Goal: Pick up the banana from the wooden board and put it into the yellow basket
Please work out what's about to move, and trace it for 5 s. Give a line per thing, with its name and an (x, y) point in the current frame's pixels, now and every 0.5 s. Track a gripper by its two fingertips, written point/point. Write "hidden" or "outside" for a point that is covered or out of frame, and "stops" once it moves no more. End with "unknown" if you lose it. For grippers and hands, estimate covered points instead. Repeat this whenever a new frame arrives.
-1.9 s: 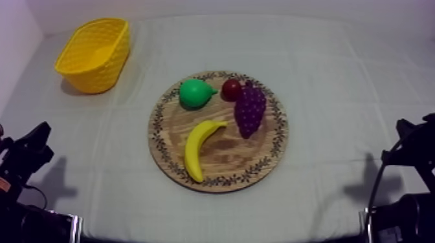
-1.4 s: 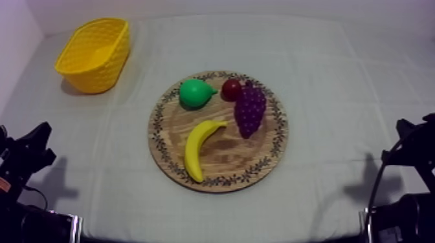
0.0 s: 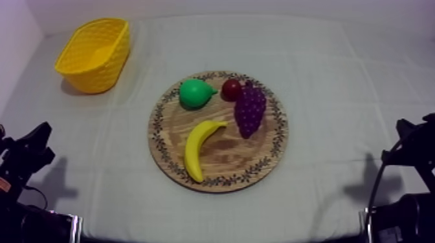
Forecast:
robot's left gripper: (50, 126)/(50, 126) (49, 126)/(49, 126) (52, 114)/(52, 114) (66, 59)/(66, 59) (128, 23)/(128, 23) (165, 87)/(167, 87) (157, 110)/(166, 110) (144, 115)/(180, 117) (154, 131)/(189, 138) (172, 138)/(209, 142) (174, 144)/(208, 153)

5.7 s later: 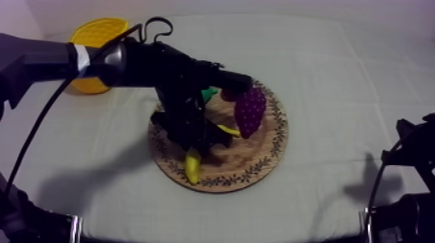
yellow banana: (202, 145) (157, 95) (111, 46) (82, 36) (89, 59) (88, 62) (88, 62) hidden hidden hidden hidden
robot's left gripper: (188, 145)/(205, 152) (175, 104)/(193, 109) (106, 41)/(123, 39) (71, 47)/(85, 42) (82, 52)/(96, 48) (82, 52)/(94, 49) (74, 43)/(75, 43) (42, 64)/(42, 64) (27, 111)/(27, 111) (44, 131)/(44, 131) (47, 127)/(47, 127)

